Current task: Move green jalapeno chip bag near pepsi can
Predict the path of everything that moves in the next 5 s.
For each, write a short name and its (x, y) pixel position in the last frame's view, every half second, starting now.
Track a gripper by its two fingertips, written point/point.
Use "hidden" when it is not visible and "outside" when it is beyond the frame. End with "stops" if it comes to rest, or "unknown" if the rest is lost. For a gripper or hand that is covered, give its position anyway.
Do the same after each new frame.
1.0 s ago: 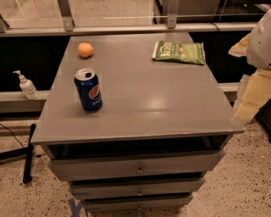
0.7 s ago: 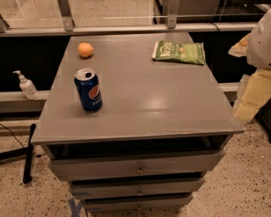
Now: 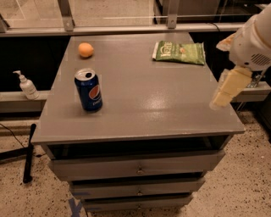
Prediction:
robot gripper: (214, 107)/(217, 47) (192, 86)/(204, 38) (178, 70)/(197, 34) (174, 65)/(195, 37) (174, 62)/(193, 41) (175, 61)/(187, 47) (177, 61)/(182, 52) (178, 60)/(182, 52) (179, 58)/(182, 52) (179, 58)/(182, 51) (176, 57)/(179, 47)

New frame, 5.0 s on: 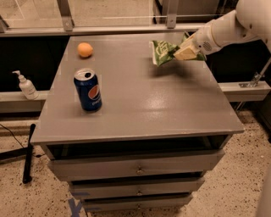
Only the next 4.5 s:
green jalapeno chip bag: (178, 50) (161, 60) (147, 75) (137, 84) (134, 84) (133, 84) (130, 85) (129, 96) (128, 100) (128, 100)
robot gripper: (176, 57)/(179, 47) (161, 65)/(165, 53) (148, 79)/(151, 66) (139, 88)/(141, 75) (135, 89)/(138, 75) (133, 88)/(135, 74) (130, 89)/(133, 76) (129, 106)/(131, 70) (139, 109)/(143, 58) (173, 91)/(178, 42)

